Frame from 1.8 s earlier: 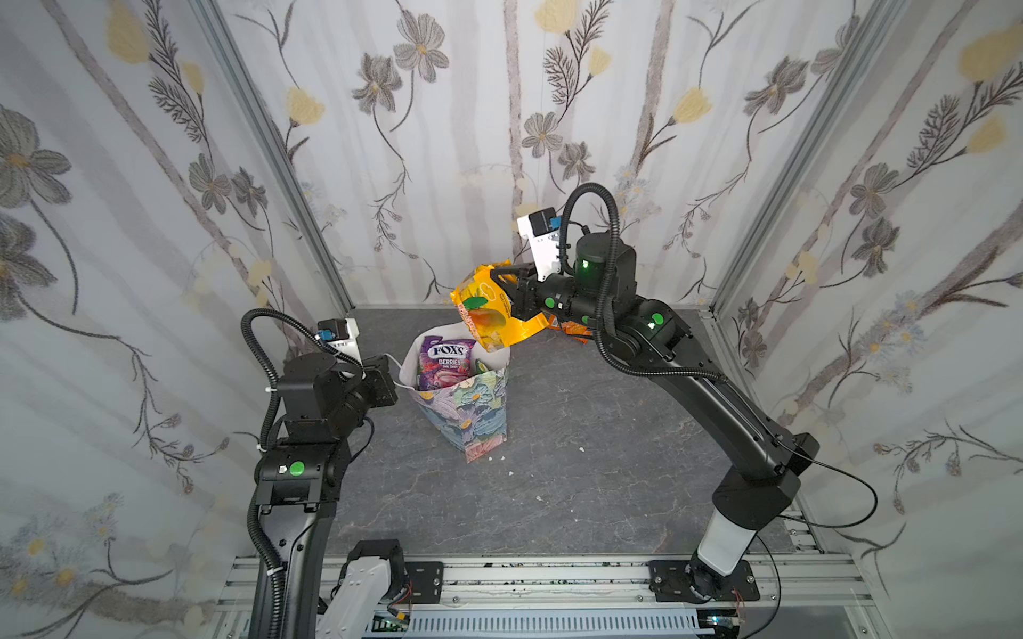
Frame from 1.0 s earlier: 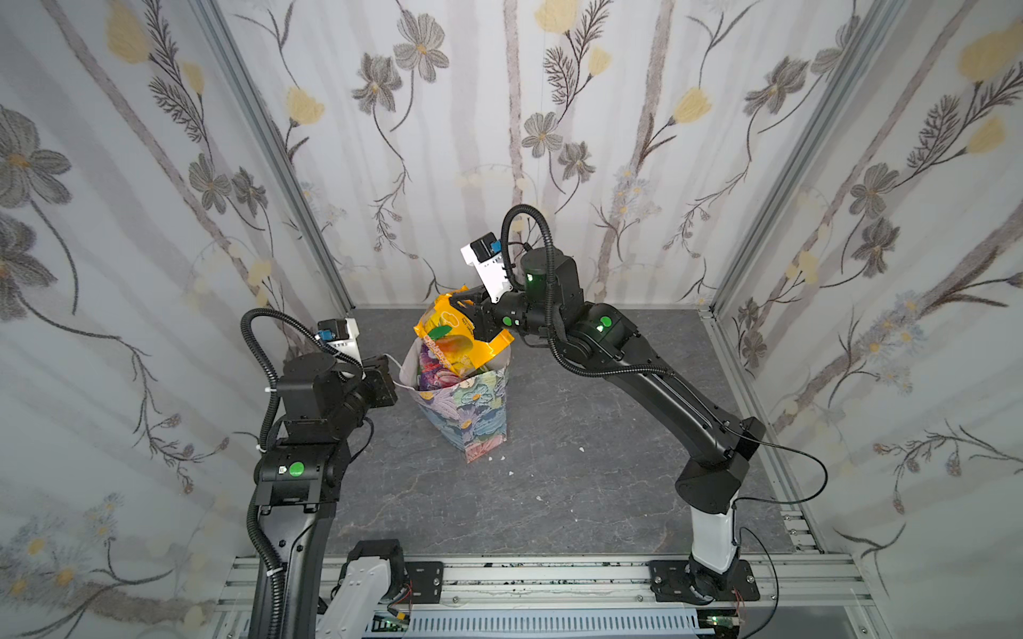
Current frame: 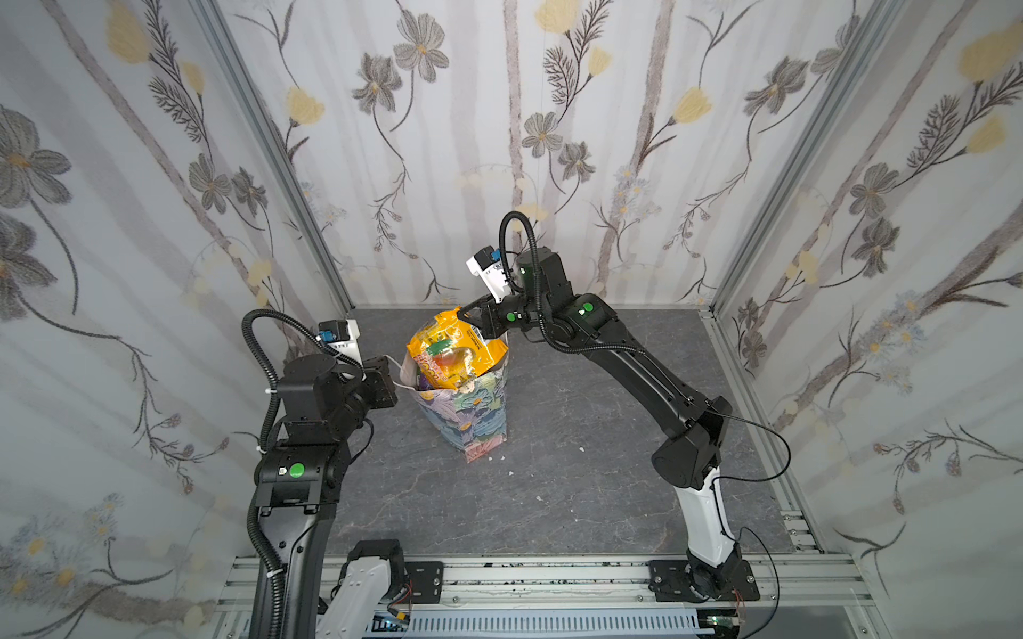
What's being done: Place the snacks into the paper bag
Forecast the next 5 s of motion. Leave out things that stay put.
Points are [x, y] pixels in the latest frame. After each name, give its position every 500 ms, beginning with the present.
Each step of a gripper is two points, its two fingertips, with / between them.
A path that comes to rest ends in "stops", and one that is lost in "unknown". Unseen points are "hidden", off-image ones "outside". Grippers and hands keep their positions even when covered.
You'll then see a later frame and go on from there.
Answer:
yellow snack pouch: [457, 348] [481, 332] [460, 353] [456, 361] stops
robot's right gripper: [459, 314]/[460, 313] [478, 296]/[478, 295] [449, 323]/[450, 323] [451, 330]/[453, 329] [462, 307]/[480, 299] [449, 343]/[451, 341] [454, 329]/[457, 327] [526, 299]/[545, 291] [574, 317]/[605, 312] [567, 334]/[597, 321] [563, 340]/[591, 326]

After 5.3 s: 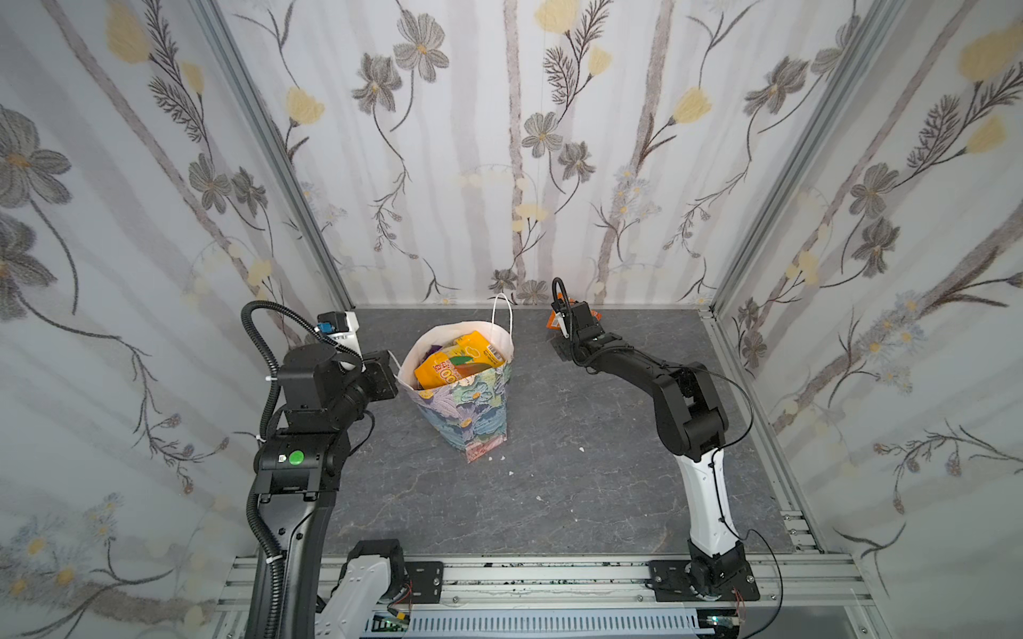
robot's right gripper: [563, 341]/[589, 326] [562, 339]/[586, 322] [565, 336]/[589, 319] [567, 332]/[575, 325] [568, 333]/[569, 332] [568, 330]/[570, 328] [554, 339]/[576, 318] [552, 333]/[572, 311] [562, 325]/[563, 324] stops

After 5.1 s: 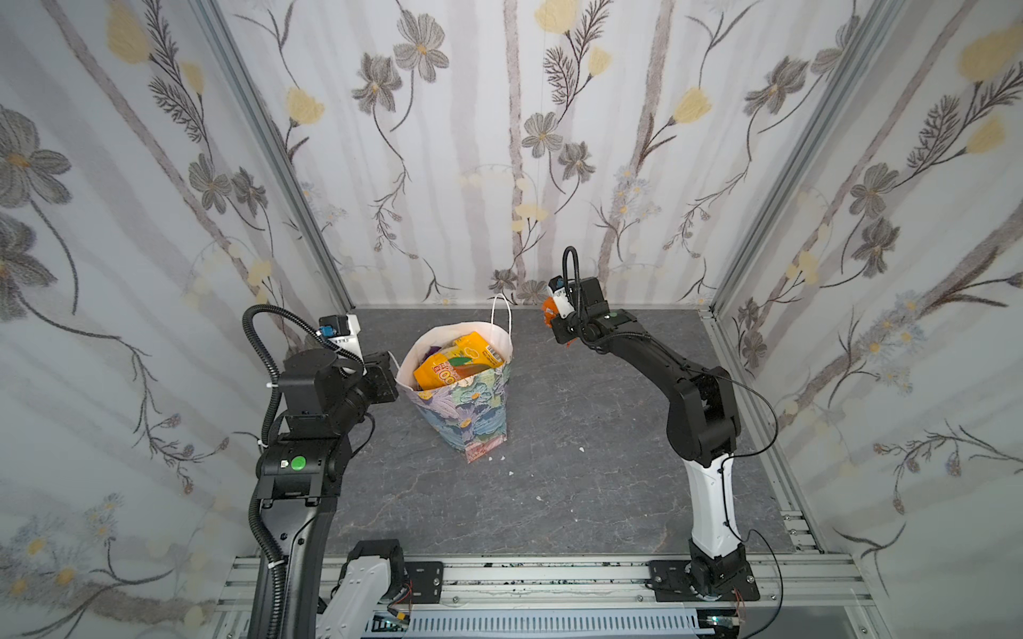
orange snack packet: [556, 312] [554, 307] [551, 303] [543, 292] [518, 287] [484, 300] [470, 304] [466, 308] [466, 327] [464, 348] [467, 347]
robot's right gripper: [557, 321]/[557, 320] [556, 325]/[556, 324] [560, 318]/[560, 318] [549, 301]/[550, 300] [526, 298]/[527, 297] [491, 310]/[492, 309] [487, 297]/[487, 296] [474, 319]/[474, 318] [478, 327]/[479, 326] [464, 353]/[478, 329] [474, 319]/[479, 313]

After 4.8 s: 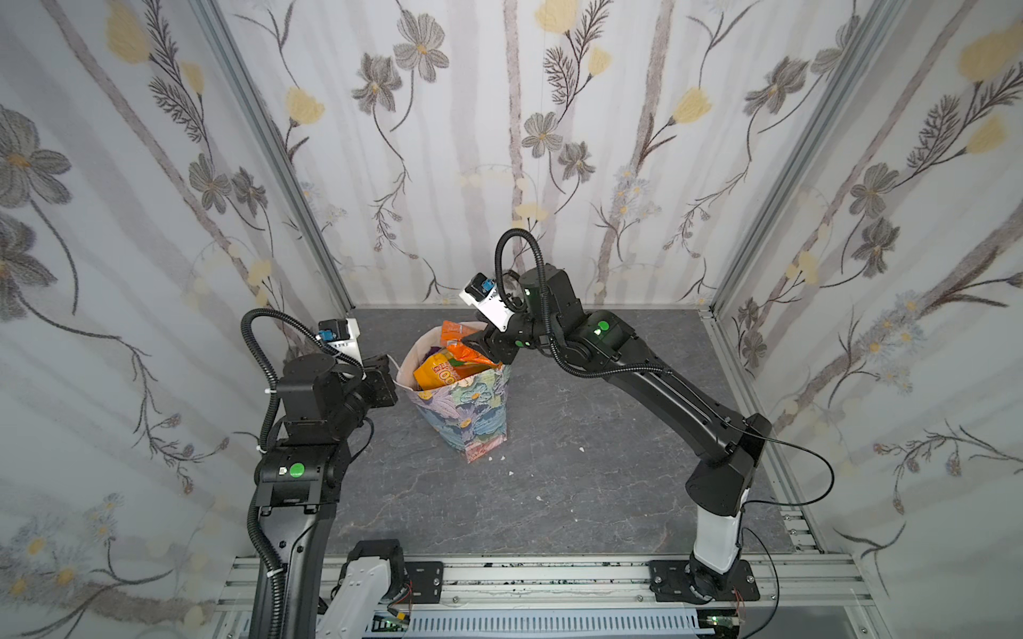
yellow snack pouch: [454, 369] [454, 369] [454, 371] [454, 373] [456, 372] [456, 372] [457, 371] [471, 368] [501, 364] [527, 362] [552, 360]
orange snack packet: [467, 347] [468, 347] [461, 354] [458, 359] [462, 356] [462, 356] [462, 356] [471, 352] [502, 349] [530, 348] [557, 346]
patterned paper bag: [460, 388] [460, 388] [460, 388] [460, 388] [460, 388] [460, 388] [462, 387] [476, 383] [502, 383] [527, 381] [553, 379]
robot's left gripper: [383, 358]/[385, 358] [383, 359]/[385, 359] [385, 357]/[387, 356] [388, 355]/[390, 355] [389, 353]/[391, 353] [388, 354]/[390, 354] [390, 353]/[391, 353] [402, 330]/[403, 330] [445, 316]/[446, 316] [425, 310]/[448, 310] [365, 318]/[415, 308]
robot's right gripper: [464, 340]/[478, 319] [471, 330]/[473, 328] [464, 357]/[465, 356] [463, 363]/[467, 357] [466, 311]/[491, 293] [493, 311]/[518, 302] [501, 302]/[502, 302] [522, 288]/[523, 287] [559, 319]/[560, 319] [554, 317]/[573, 312] [580, 314]/[611, 311]

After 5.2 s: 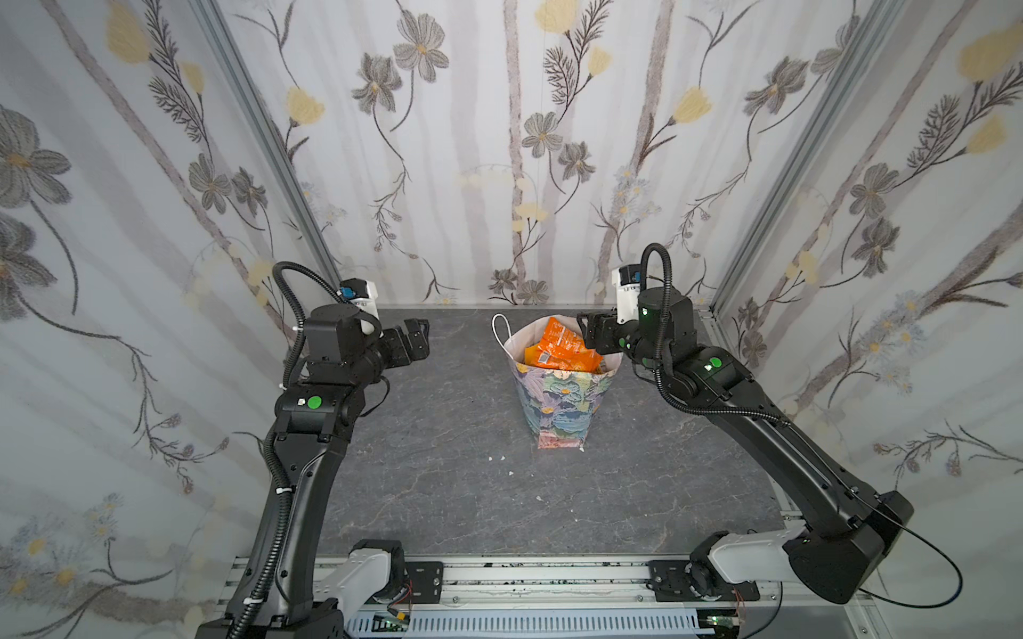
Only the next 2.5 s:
robot's left gripper: [378, 332]/[425, 323] [402, 333]/[445, 328] [355, 364]/[400, 349] [338, 416]/[376, 392] [352, 402]/[392, 387] [380, 392]/[419, 384]
robot's right gripper: [579, 316]/[610, 313] [595, 321]/[631, 322] [652, 331]/[693, 341] [679, 395]/[721, 411] [684, 395]/[725, 409] [664, 387]/[704, 393]

